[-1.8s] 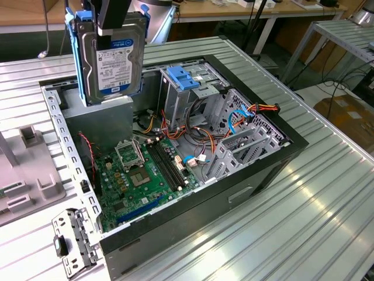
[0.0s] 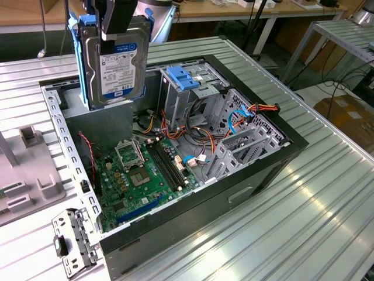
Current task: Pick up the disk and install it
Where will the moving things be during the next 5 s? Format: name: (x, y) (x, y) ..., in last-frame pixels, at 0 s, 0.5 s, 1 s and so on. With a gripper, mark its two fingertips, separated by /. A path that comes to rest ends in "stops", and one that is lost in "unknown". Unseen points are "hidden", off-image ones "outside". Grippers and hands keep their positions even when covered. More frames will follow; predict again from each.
hard disk in blue caddy: (112, 61) (113, 62) (114, 63) (115, 64) (116, 65) (117, 67) (119, 68) (120, 69) (120, 70) (121, 71) (122, 72)
gripper: (98, 42)/(105, 53) (98, 43)/(106, 54) (99, 44)/(107, 55) (100, 45)/(108, 56) (101, 46)/(109, 57) (102, 47)/(110, 58) (104, 49)/(112, 61) (104, 50)/(112, 62) (105, 51)/(113, 63) (106, 53)/(114, 64) (107, 54)/(115, 66)

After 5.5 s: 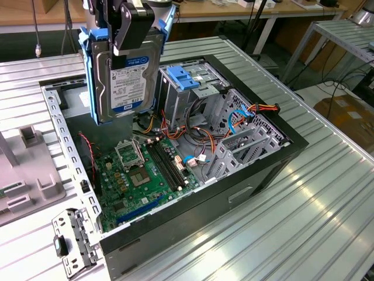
hard disk in blue caddy: (123, 74) (124, 75) (125, 76) (126, 77) (126, 78) (128, 80) (128, 81) (134, 87) (139, 93) (141, 94) (142, 96)
gripper: (108, 55)/(117, 67) (109, 56)/(117, 68) (110, 57)/(118, 69) (111, 58)/(119, 71) (112, 60)/(120, 72) (113, 61)/(121, 73) (114, 62)/(122, 75) (118, 68)/(127, 81) (124, 74)/(133, 87) (125, 75)/(135, 89) (126, 77)/(136, 90)

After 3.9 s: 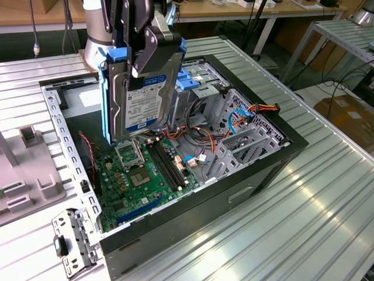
hard disk in blue caddy: (139, 93) (140, 94) (142, 96) (143, 97) (145, 99) (146, 100) (148, 102) (149, 104) (150, 105) (151, 106) (152, 108)
gripper: (124, 73)/(133, 87) (125, 75)/(134, 88) (126, 76)/(136, 90) (128, 78)/(137, 92) (129, 80)/(139, 94) (131, 82)/(140, 96) (132, 84)/(142, 98) (133, 85)/(143, 99) (134, 86)/(144, 100) (135, 87)/(145, 102) (136, 89)/(146, 103)

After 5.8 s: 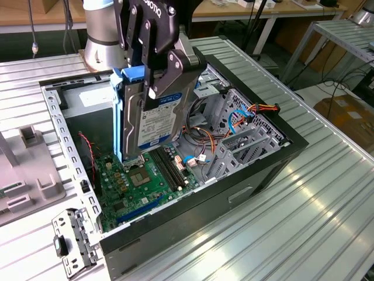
hard disk in blue caddy: (154, 110) (156, 112) (157, 113) (159, 115) (160, 117) (161, 118) (162, 120) (163, 121) (164, 123) (165, 124) (166, 126)
gripper: (138, 91)/(149, 106) (140, 93)/(150, 108) (141, 95)/(152, 110) (143, 96)/(153, 111) (144, 98)/(154, 113) (145, 99)/(156, 114) (146, 100)/(157, 116) (147, 102)/(158, 117) (149, 104)/(160, 120) (150, 105)/(161, 121) (151, 106)/(162, 122)

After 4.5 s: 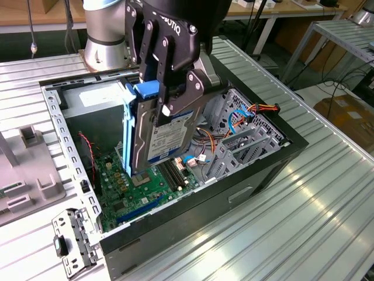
hard disk in blue caddy: (165, 124) (166, 126) (167, 127) (168, 129) (170, 130) (171, 131) (174, 131) (176, 131) (178, 131) (181, 131) (183, 130)
gripper: (150, 105)/(161, 121) (151, 106)/(162, 122) (152, 108)/(163, 124) (153, 109)/(164, 125) (154, 111)/(166, 127) (155, 112)/(167, 129) (157, 113)/(169, 130) (161, 113)/(172, 129) (164, 112)/(175, 129) (166, 112)/(178, 128) (169, 111)/(180, 128)

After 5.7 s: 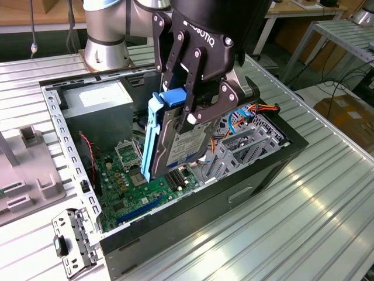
hard disk in blue caddy: (186, 129) (188, 130) (190, 130) (192, 130) (193, 130) (194, 130) (196, 131) (197, 131) (199, 131) stops
gripper: (171, 111)/(183, 127) (173, 112)/(185, 128) (175, 112)/(187, 128) (177, 112)/(189, 128) (178, 112)/(190, 128) (180, 112)/(192, 128) (181, 113)/(193, 129) (182, 113)/(194, 129) (183, 113)/(196, 129) (185, 113)/(197, 128) (187, 112)/(199, 128)

